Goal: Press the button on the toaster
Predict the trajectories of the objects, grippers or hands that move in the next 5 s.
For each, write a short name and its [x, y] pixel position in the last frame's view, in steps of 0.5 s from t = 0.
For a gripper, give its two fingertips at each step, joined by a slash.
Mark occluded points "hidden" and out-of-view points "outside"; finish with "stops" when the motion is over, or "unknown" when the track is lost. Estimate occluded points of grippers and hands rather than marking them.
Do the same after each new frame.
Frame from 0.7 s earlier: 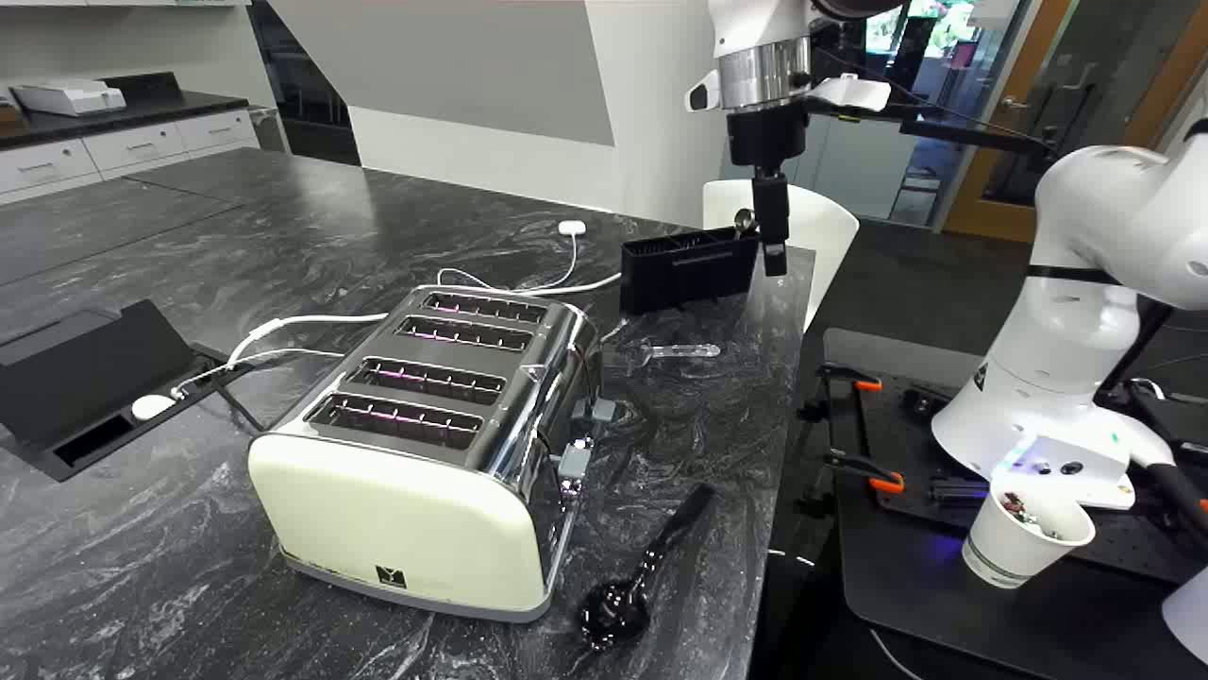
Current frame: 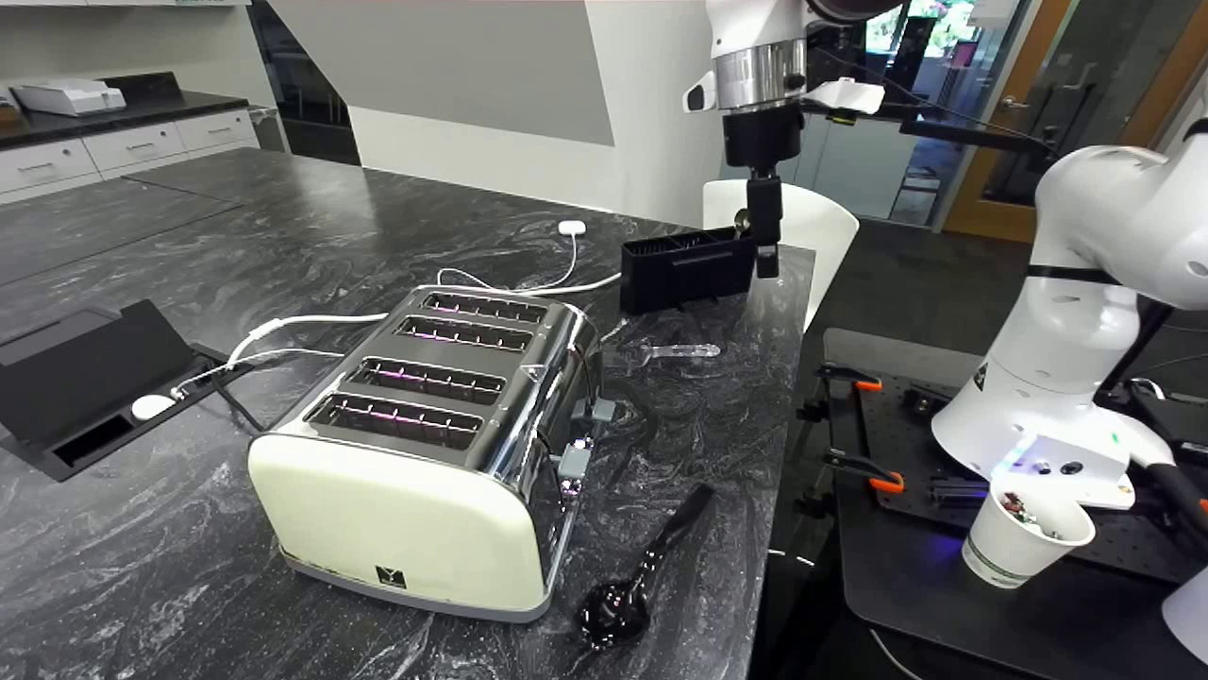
gripper: [764, 253]/[766, 275] [725, 300]/[710, 310] [699, 344]/[694, 345] [683, 381]/[683, 381] [678, 393]/[677, 393] [660, 385]/[659, 385] [650, 402]/[650, 402] [632, 409]/[632, 409] [623, 417]/[622, 417] stops

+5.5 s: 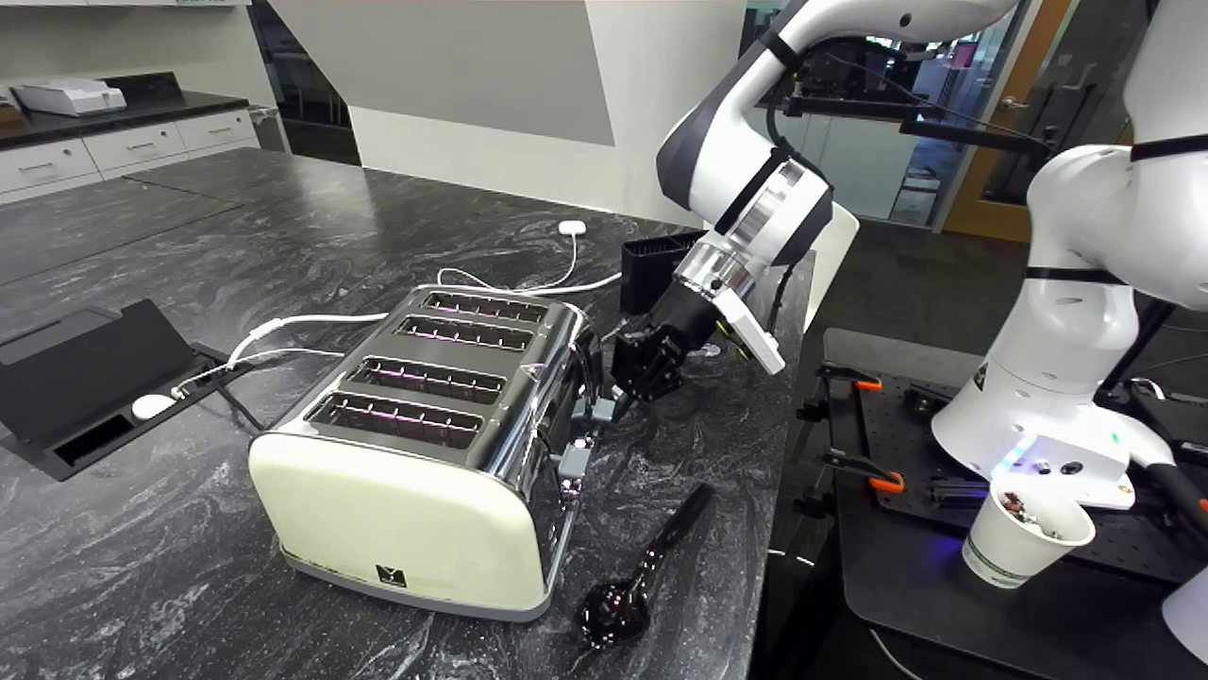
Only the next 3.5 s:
grey toaster lever: [602, 410] [602, 410] [602, 410] [602, 402] [602, 382] [602, 370] stops
gripper: [612, 419]/[612, 418] [610, 419]/[609, 419] [609, 419]/[609, 419] [608, 419]/[607, 419] [607, 419]/[607, 419] [614, 411]/[614, 410] [657, 369]/[657, 368] [680, 304]/[680, 304]

